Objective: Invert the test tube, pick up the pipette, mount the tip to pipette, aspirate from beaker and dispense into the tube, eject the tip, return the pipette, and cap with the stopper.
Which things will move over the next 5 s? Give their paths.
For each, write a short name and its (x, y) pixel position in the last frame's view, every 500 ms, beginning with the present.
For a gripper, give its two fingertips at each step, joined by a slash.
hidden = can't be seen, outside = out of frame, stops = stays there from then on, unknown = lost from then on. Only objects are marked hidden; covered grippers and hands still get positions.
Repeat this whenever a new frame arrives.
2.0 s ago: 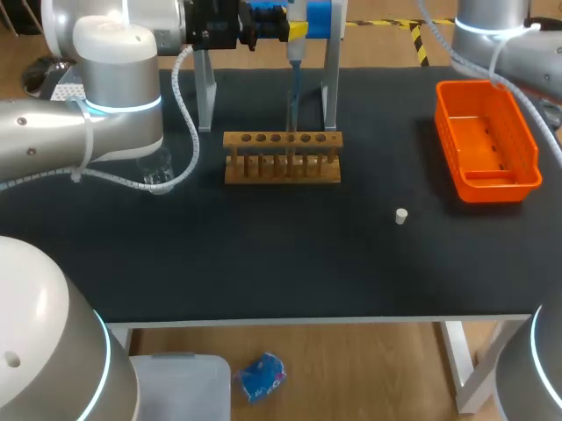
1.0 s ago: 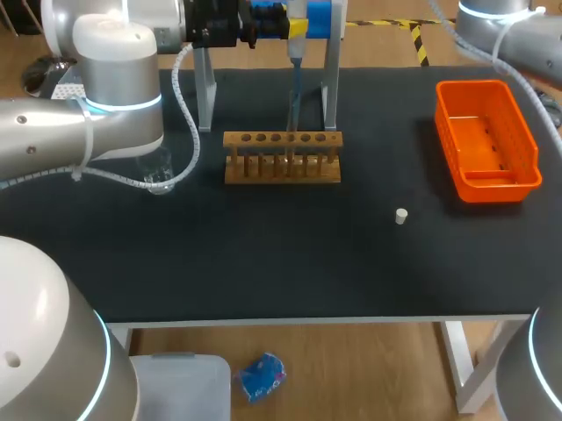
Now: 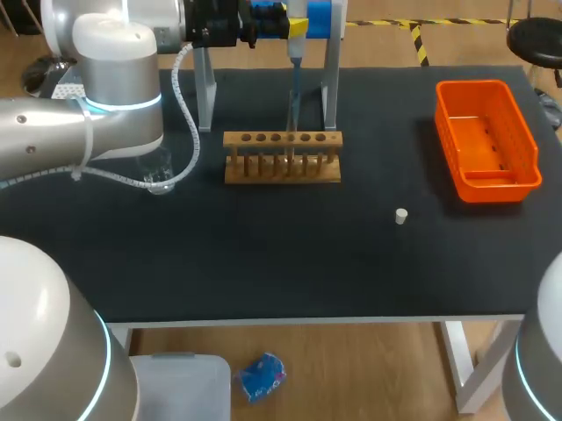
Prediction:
white and blue pipette: (298, 32) (298, 32) (298, 32) (298, 32) (298, 32) (298, 32) (297, 31) (297, 29) (297, 26) (296, 18) (296, 11)
translucent blue pipette tip: (293, 118) (293, 118) (293, 118) (293, 118) (294, 118) (294, 118) (294, 117) (294, 116) (293, 113) (292, 104) (291, 96)
robot's left gripper: (304, 14)/(307, 21) (304, 14)/(307, 21) (304, 14)/(307, 21) (304, 14)/(307, 21) (304, 14)/(307, 21) (304, 14)/(307, 21) (304, 14)/(307, 21) (305, 12)/(308, 20) (304, 8)/(307, 15) (303, 0)/(307, 8) outside/(308, 0)
robot's right gripper: outside (366, 54)/(350, 21) (363, 70)/(351, 35) (349, 103)/(339, 71) (335, 123)/(327, 92) (315, 129)/(306, 98) (310, 130)/(303, 99) stops

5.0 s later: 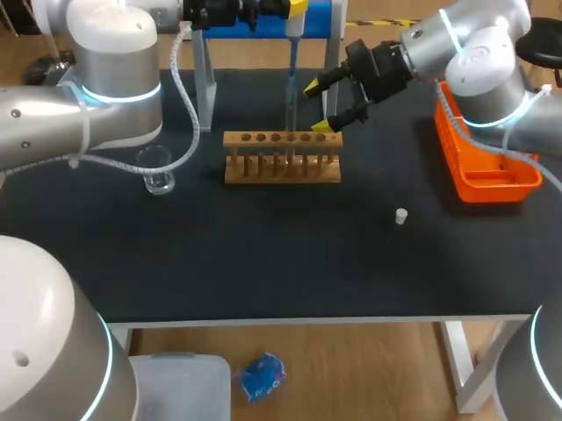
white and blue pipette: (296, 11) (298, 4) (299, 3) (305, 2) (302, 3) (297, 12) (300, 28) (304, 72) (306, 94) (308, 116) (309, 129)
translucent blue pipette tip: (291, 96) (291, 89) (292, 78) (296, 70) (289, 80) (286, 95) (292, 113) (299, 151) (300, 171) (302, 191) (303, 197)
robot's left gripper: outside/(308, 0) outside outside outside outside outside (310, 5)/(315, 14) (312, 57)/(317, 66) (320, 79)/(326, 88) (314, 97)/(320, 106) (315, 113)/(320, 123)
robot's right gripper: (310, 130)/(303, 99) (310, 130)/(303, 99) (310, 130)/(303, 99) (310, 130)/(303, 99) (310, 130)/(303, 99) (310, 130)/(303, 99) (320, 133)/(311, 102) (352, 145)/(338, 112) (364, 164)/(350, 129) (359, 163)/(346, 128) (336, 165)/(327, 131)

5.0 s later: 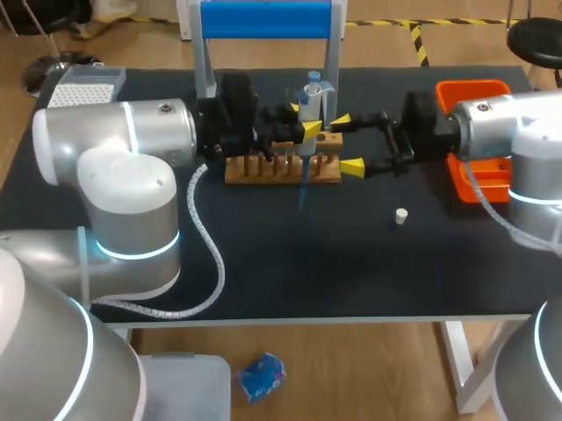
white and blue pipette: (309, 129) (310, 131) (311, 133) (311, 134) (313, 137) (313, 137) (315, 136) (331, 128) (381, 106) (434, 86) (492, 80)
translucent blue pipette tip: (303, 197) (303, 198) (303, 198) (305, 199) (307, 201) (307, 200) (309, 200) (323, 194) (366, 174) (412, 157) (462, 151)
robot's left gripper: (315, 113)/(320, 123) (316, 116)/(321, 125) (317, 119)/(322, 128) (317, 119)/(322, 128) (319, 124)/(324, 133) (319, 123)/(324, 132) (318, 121)/(323, 131) (284, 95)/(308, 122) (279, 98)/(305, 125) (284, 88)/(312, 119) (331, 54)/(359, 87)
robot's right gripper: (336, 165)/(327, 131) (314, 162)/(306, 136) (305, 155)/(299, 138) (302, 153)/(297, 137) (301, 152)/(296, 136) (299, 151)/(295, 140) (300, 151)/(297, 141) (312, 145)/(309, 136) (355, 123)/(353, 114) (418, 97)/(416, 88) (479, 91)/(479, 81)

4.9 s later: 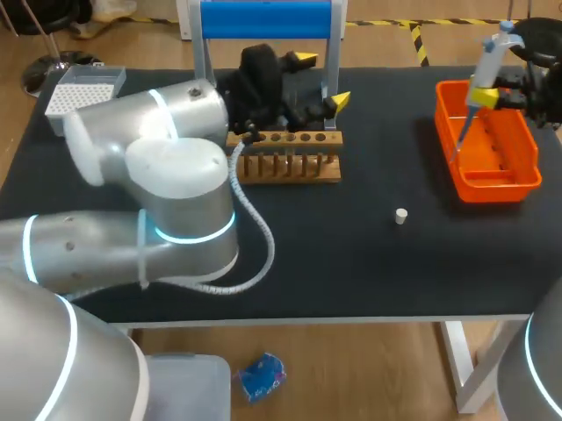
white and blue pipette: (485, 82) (519, 76) (536, 67) (530, 60) stops
translucent blue pipette tip: (456, 152) (488, 147) (502, 140) (496, 134) stops
robot's left gripper: (320, 60)/(348, 93) (377, 36)/(402, 69) (409, 29)/(433, 58) (410, 30)/(434, 59) (411, 17)/(438, 47) (458, 4)/(488, 33) outside/(516, 27) (504, 1)/(518, 13) outside outside (544, 4)/(544, 4)
robot's right gripper: (467, 91)/(466, 82) (515, 88)/(515, 79) (519, 75)/(519, 67) (514, 69)/(512, 61) stops

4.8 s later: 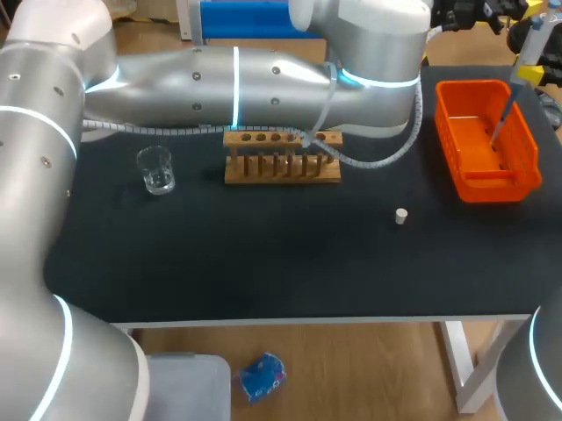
white and blue pipette: (530, 60) (530, 61) (529, 63) (529, 63) (530, 60) (530, 60) (530, 60) (504, 63) (479, 67) (458, 77) (437, 88)
robot's left gripper: (543, 3)/(543, 3) (543, 9)/(543, 9) (541, 15)/(541, 15) (540, 17)/(540, 17) outside (481, 3)/(515, 30) (458, 23)/(493, 52) (452, 25)/(485, 57) (408, 50)/(438, 84) (372, 72)/(402, 105) (368, 72)/(398, 105)
robot's right gripper: (515, 69)/(512, 61) (514, 69)/(512, 62) (514, 71)/(511, 63) (514, 72)/(511, 64) (515, 69)/(512, 61) (515, 69)/(512, 61) (515, 69)/(512, 61) (507, 74)/(503, 65) (468, 76)/(464, 66) (440, 92)/(436, 81) (440, 92)/(436, 82)

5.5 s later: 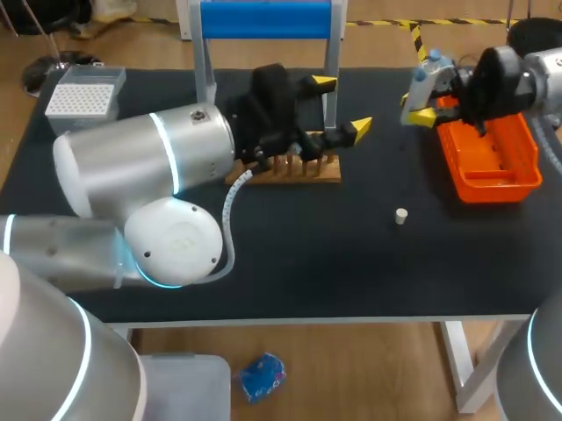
white and blue pipette: (416, 99) (387, 114) (381, 115) stops
robot's left gripper: (339, 83)/(370, 118) (328, 88)/(358, 121) (325, 88)/(355, 121) (304, 85)/(335, 115) (293, 83)/(325, 109) (286, 76)/(319, 99) (282, 59)/(314, 82) (300, 58)/(326, 93) (309, 74)/(321, 117) (299, 72)/(306, 115) (293, 74)/(303, 116)
robot's right gripper: (405, 115)/(401, 103) (371, 134)/(366, 122) stops

